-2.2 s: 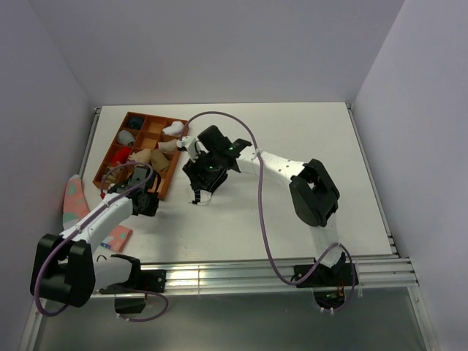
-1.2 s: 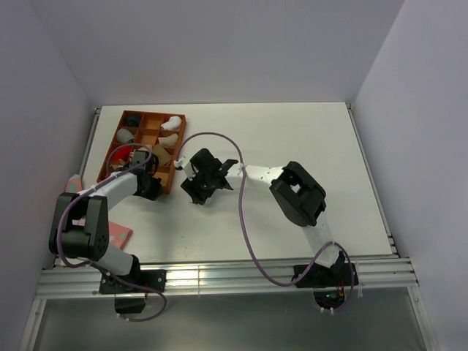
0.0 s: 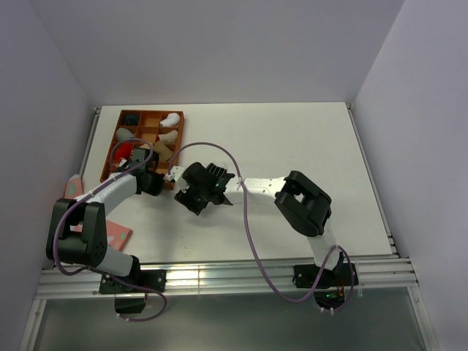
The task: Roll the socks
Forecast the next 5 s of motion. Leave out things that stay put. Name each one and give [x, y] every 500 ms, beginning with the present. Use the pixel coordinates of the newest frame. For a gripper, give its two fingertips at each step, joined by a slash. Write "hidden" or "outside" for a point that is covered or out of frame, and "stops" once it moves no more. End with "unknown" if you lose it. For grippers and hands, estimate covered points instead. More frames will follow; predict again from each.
black sock with white stripes: [211, 181] [211, 181] [214, 195] [222, 204] [223, 205] stops
robot's left gripper: [164, 186]/[164, 186] [161, 181]/[161, 181] [171, 186]/[171, 186] [190, 202]/[191, 201] [206, 197]/[208, 197] [217, 208]/[222, 209] [218, 215]/[223, 216] [218, 218]/[223, 219] [224, 218]/[224, 218] [224, 219]/[224, 219] [224, 223]/[224, 223]
robot's right gripper: [190, 209]/[196, 197] [192, 209]/[197, 200] [206, 218]/[207, 215] [227, 221]/[227, 220] [228, 222]/[228, 222] [227, 220]/[227, 220] [227, 221]/[228, 220] [227, 220]/[228, 220] [227, 218]/[228, 217] [234, 203]/[237, 197] [248, 210]/[249, 202]

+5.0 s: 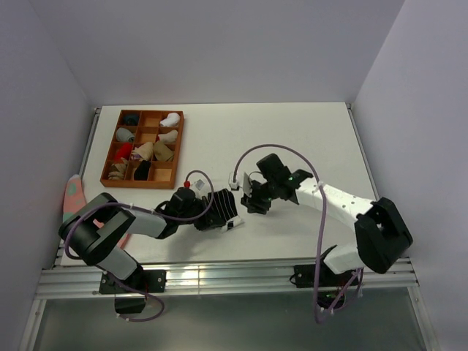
black sock with white stripes: [223, 208] [223, 211] [223, 211] [224, 213] [224, 215] [227, 217] [228, 214] stops
robot's left gripper: [225, 223]/[225, 223] [223, 226]/[223, 226] [224, 227]/[224, 227] [223, 228]/[223, 228] [221, 228]/[221, 228] [210, 212]/[211, 211] [198, 215]/[202, 213] [208, 218]/[217, 220] [219, 217]/[228, 220] [225, 222]/[232, 225] [232, 224]/[232, 224]
robot's right gripper: [247, 212]/[248, 203] [237, 229]/[235, 218] [232, 237]/[229, 227] [230, 234]/[229, 227] [226, 230]/[225, 228] [230, 229]/[230, 228] [231, 224]/[231, 223] [233, 226]/[233, 225] stops

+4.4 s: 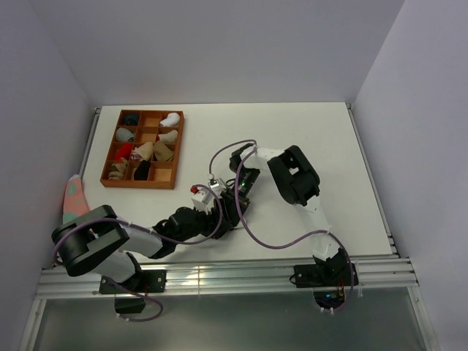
black sock with white stripes: [230, 214] [231, 214] [233, 214] [235, 212] [234, 216] [234, 218] [234, 219] [234, 219] [239, 220] [243, 217] [246, 213]
robot's left gripper: [224, 221]/[232, 225] [231, 224]/[232, 224] [235, 223]/[235, 223] [236, 220]/[236, 220] [237, 225]/[237, 225] [237, 231]/[237, 231] [238, 231]/[238, 231] [236, 232]/[237, 232] [228, 226]/[232, 224] [214, 218]/[217, 216] [213, 214]/[217, 214]
robot's right gripper: [234, 225]/[234, 225] [235, 225]/[235, 224] [238, 212]/[241, 209] [255, 198]/[259, 192] [254, 230]/[254, 217] [248, 235]/[246, 225] [247, 239]/[244, 231] [244, 233]/[243, 231] [243, 231]/[243, 230] [247, 230]/[247, 229] [251, 225]/[251, 224]

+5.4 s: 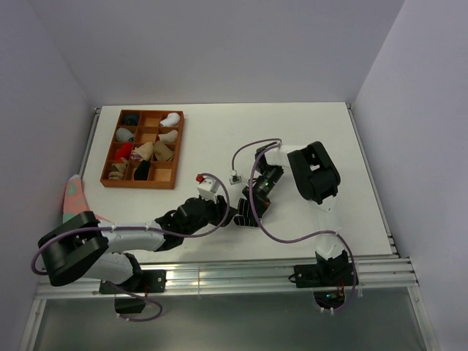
black sock with white stripes: [248, 213] [249, 212] [249, 212] [250, 212] [253, 212] [256, 212] [261, 211] [268, 211] stops
robot's left gripper: [230, 207]/[237, 209] [243, 213]/[250, 218] [244, 213]/[250, 218] [244, 216]/[250, 220] [253, 218]/[253, 218] [253, 216]/[253, 216] [257, 217]/[257, 217] [264, 217]/[264, 217] stops
robot's right gripper: [252, 223]/[252, 223] [253, 222]/[253, 222] [254, 223]/[254, 222] [256, 223]/[256, 222] [259, 225]/[259, 224] [260, 212]/[264, 207] [274, 200]/[277, 198] [287, 191]/[289, 190] [284, 205]/[286, 199] [278, 223]/[279, 209] [273, 226]/[272, 211]

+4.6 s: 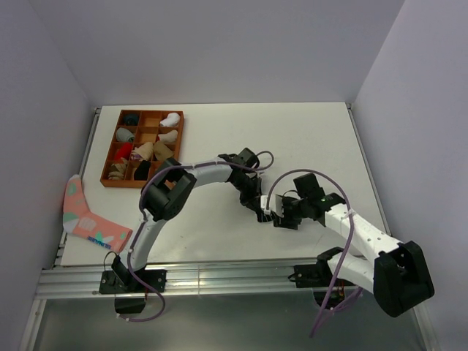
black sock with white stripes: [268, 210] [267, 210] [265, 210] [261, 213] [260, 214] [259, 213] [260, 214] [261, 214] [262, 213] stops
robot's left gripper: [263, 215]/[263, 215] [263, 215]/[263, 215] [260, 215]/[261, 215] [252, 219]/[254, 218] [247, 216]/[251, 213] [238, 209]/[245, 208] [255, 207]/[262, 210] [255, 211]/[261, 216] [257, 213]/[259, 215] [262, 212]/[262, 212] [262, 213]/[262, 213]
robot's right gripper: [277, 224]/[277, 210] [273, 225]/[271, 211] [270, 217]/[270, 213] [266, 219]/[266, 217] [264, 219]/[264, 218] [265, 217]/[265, 216] [267, 218]/[267, 218] [267, 218]/[267, 218] [266, 218]/[267, 218] [269, 214]/[272, 208] [281, 195]/[287, 187]

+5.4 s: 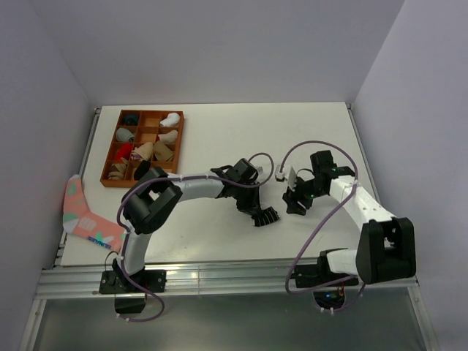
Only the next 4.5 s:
black sock with white stripes: [265, 216] [262, 224] [261, 225] [261, 225] [260, 224] [259, 223] [258, 222] [257, 222] [259, 221] [267, 220]
robot's left gripper: [261, 217]/[261, 217] [258, 227]/[258, 227] [257, 228]/[257, 228] [257, 228]/[257, 228] [254, 227]/[255, 227] [253, 221]/[256, 219] [250, 212]/[255, 212] [245, 216]/[252, 217] [252, 218]/[258, 221] [264, 217]/[264, 217]
robot's right gripper: [287, 212]/[290, 199] [277, 232]/[275, 216] [271, 239]/[267, 224] [268, 239]/[265, 226] [263, 232]/[263, 228] [264, 227]/[264, 225] [264, 226]/[264, 224] [264, 226]/[264, 225] [264, 227]/[264, 225] [269, 226]/[272, 221]

